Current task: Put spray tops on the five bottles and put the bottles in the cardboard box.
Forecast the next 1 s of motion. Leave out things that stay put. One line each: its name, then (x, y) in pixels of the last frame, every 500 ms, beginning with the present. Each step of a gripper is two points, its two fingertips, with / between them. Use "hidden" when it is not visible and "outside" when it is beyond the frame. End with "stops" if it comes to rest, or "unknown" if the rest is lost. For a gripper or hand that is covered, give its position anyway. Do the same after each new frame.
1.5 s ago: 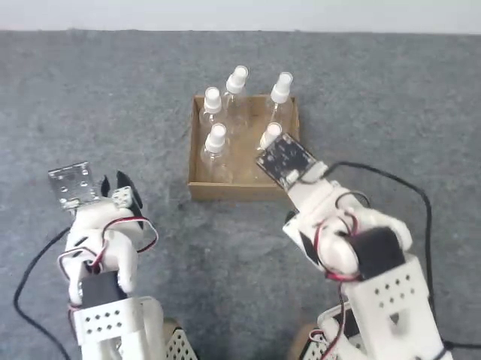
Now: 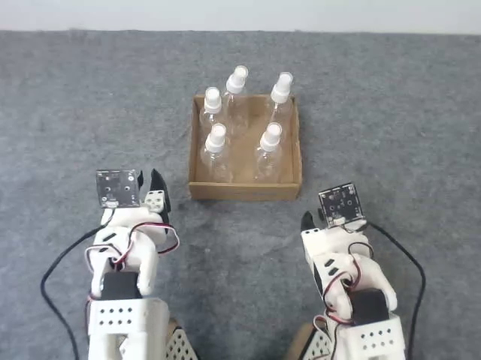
left gripper: (141, 170)/(154, 169) (150, 186)/(162, 185) (137, 203)/(149, 201)
right gripper: (307, 211)/(320, 209) (320, 236)/(333, 234) (332, 245)/(345, 244)

